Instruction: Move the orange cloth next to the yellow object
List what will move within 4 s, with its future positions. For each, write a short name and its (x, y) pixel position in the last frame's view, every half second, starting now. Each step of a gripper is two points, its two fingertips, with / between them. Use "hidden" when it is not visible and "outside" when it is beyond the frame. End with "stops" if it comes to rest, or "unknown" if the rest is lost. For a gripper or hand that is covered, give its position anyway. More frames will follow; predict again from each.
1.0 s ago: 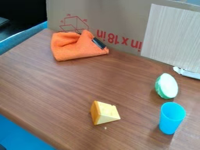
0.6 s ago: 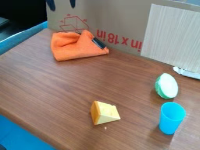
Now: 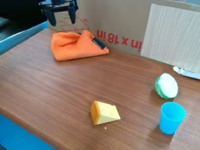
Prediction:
orange cloth: (76, 45) (76, 45) (76, 45) (75, 49) (75, 52) (74, 55) (70, 70) (69, 77) (69, 78)
black robot gripper: (54, 26)/(73, 24) (52, 27)/(71, 25) (52, 39)/(71, 37) (53, 46)/(71, 45) (53, 53)/(71, 52) (53, 60)/(71, 60) (47, 74)/(67, 75) (44, 79)/(64, 82) (46, 66)/(68, 70)

